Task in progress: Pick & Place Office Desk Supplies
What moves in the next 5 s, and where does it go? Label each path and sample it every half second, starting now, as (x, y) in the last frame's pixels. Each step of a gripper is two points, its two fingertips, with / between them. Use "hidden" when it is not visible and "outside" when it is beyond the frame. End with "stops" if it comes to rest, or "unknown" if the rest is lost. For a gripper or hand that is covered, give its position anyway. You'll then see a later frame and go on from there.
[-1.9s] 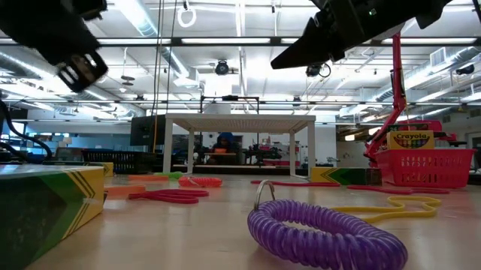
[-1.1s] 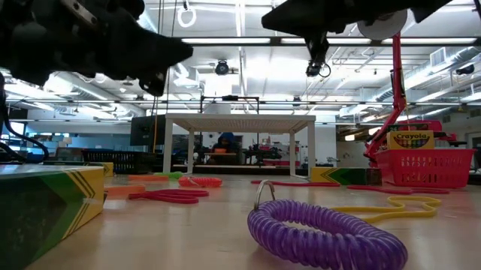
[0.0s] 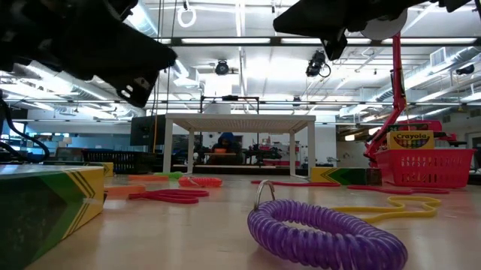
yellow and green Crayola crayon box: (346, 176) (346, 176) (346, 176) (346, 176) (346, 176) (346, 176) (346, 176) (347, 176) (346, 175) (337, 164) (320, 134)
robot's left gripper: (177, 60)/(175, 58) (202, 74)/(201, 73) (197, 71)/(196, 70) (223, 87)/(223, 87) (231, 98)/(231, 98) (232, 99)/(232, 99) (232, 101)/(231, 101) (232, 101)/(231, 101) (232, 101)/(232, 101) (236, 100)/(235, 99) (241, 104)/(241, 90)
robot's right gripper: (276, 26)/(276, 28) outside (327, 135)/(330, 137) (320, 140)/(343, 145) (320, 155)/(340, 157) (315, 155)/(337, 157) (319, 164)/(342, 162) (321, 168)/(342, 166) (325, 181)/(345, 177) (314, 170)/(332, 167) (291, 124)/(310, 121)

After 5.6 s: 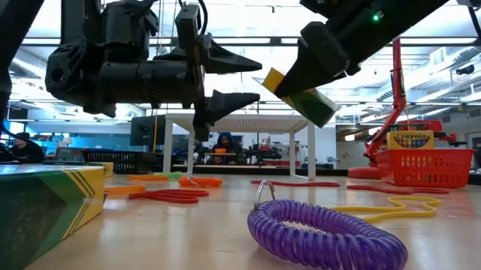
yellow and green Crayola crayon box: (300, 97) (300, 101) (300, 104) (298, 107) (294, 107) (288, 95) (281, 85) (274, 107) (267, 128) (262, 146) (262, 146)
robot's left gripper: (259, 95)/(260, 66) (260, 77)/(260, 75) (260, 91)/(261, 62) (282, 100)/(294, 70) (283, 96)/(291, 79) (275, 79)/(281, 65) (269, 67)/(271, 52) (253, 93)/(251, 83) (265, 120)/(262, 114) (263, 123)/(259, 113) (233, 53)/(217, 33)
robot's right gripper: (277, 93)/(294, 88) (278, 94)/(293, 89) (279, 98)/(291, 92) (276, 102)/(287, 94) (274, 101)/(286, 93) (272, 76)/(290, 75) (299, 52)/(310, 65) (338, 80)/(342, 85) (337, 79)/(338, 80) stops

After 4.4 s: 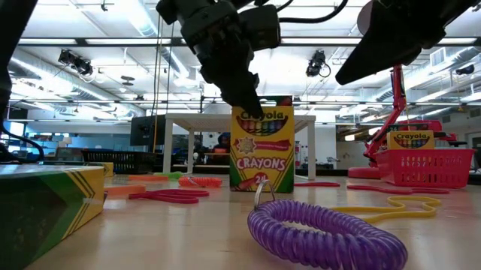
yellow and green Crayola crayon box: (262, 146) (262, 146) (262, 146) (262, 146) (262, 146) (262, 146) (262, 146) (290, 140) (358, 127) (413, 120) (410, 137)
robot's left gripper: (263, 123)/(260, 114) (246, 62)/(234, 42) (211, 40)/(207, 35) (178, 66)/(178, 65) (178, 79)/(178, 79) stops
robot's right gripper: (338, 79)/(339, 81) (339, 81)/(340, 82) (315, 74)/(317, 76) (277, 80)/(280, 83) (266, 84)/(273, 92) (258, 91)/(267, 104) (260, 117)/(265, 124) (257, 107)/(259, 112) (342, 74)/(339, 77) (414, 103)/(411, 104) (408, 120)/(405, 120)

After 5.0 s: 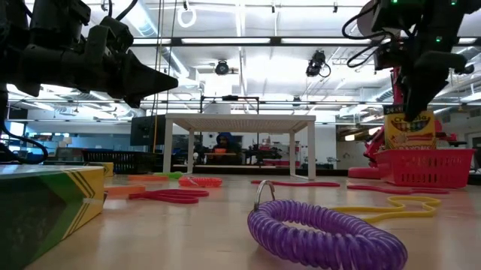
yellow and green Crayola crayon box: (410, 137) (412, 146) (413, 148) (414, 151) stops
robot's right gripper: (408, 120)/(405, 120) (408, 127)/(405, 127) (409, 132)/(406, 132) (413, 133)/(411, 131) (408, 128)/(407, 127) (405, 104)/(406, 102) (412, 130)/(412, 130) (416, 153)/(416, 152) (419, 161)/(419, 161) (438, 168)/(438, 168) (439, 169)/(439, 168)

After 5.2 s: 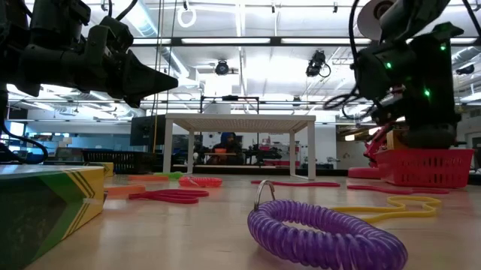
robot's left gripper: (178, 82)/(177, 82) (178, 82)/(177, 82) (178, 82)/(177, 82) (178, 82)/(177, 82) (178, 82)/(177, 82) (178, 81)/(178, 80) (199, 87)/(199, 86) (184, 101)/(185, 98) (163, 111)/(163, 109) (124, 146)/(118, 135) (118, 187)/(96, 178)
robot's right gripper: (438, 165)/(438, 164) (414, 159)/(414, 159) (426, 165)/(426, 164) (422, 162)/(423, 161) (417, 148)/(417, 148) (363, 104)/(363, 104) (301, 47)/(301, 47) (301, 52)/(301, 52) (293, 56)/(293, 56) stops

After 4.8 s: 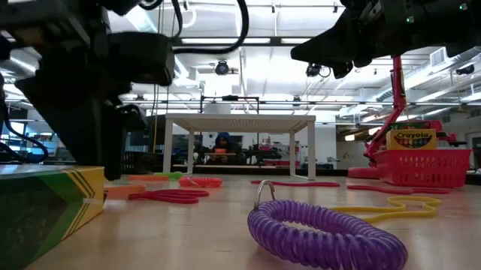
orange rubber band: (120, 191) (120, 191) (120, 191) (119, 186) (4, 29) hidden hidden hidden hidden hidden hidden
robot's left gripper: (115, 179)/(94, 169) (122, 186)/(105, 180) (128, 184)/(116, 181) (117, 192)/(115, 192) outside outside outside outside (117, 73)/(117, 73) (202, 75)/(202, 74) (208, 79)/(208, 78)
robot's right gripper: (293, 54)/(293, 54) (293, 54)/(293, 54) (293, 54)/(293, 54) (293, 54)/(293, 54) (293, 54)/(293, 54) (293, 54)/(293, 54) (293, 53)/(293, 54) (293, 54)/(293, 54) (293, 53)/(293, 54) (290, 48)/(290, 49) (289, 41)/(289, 41)

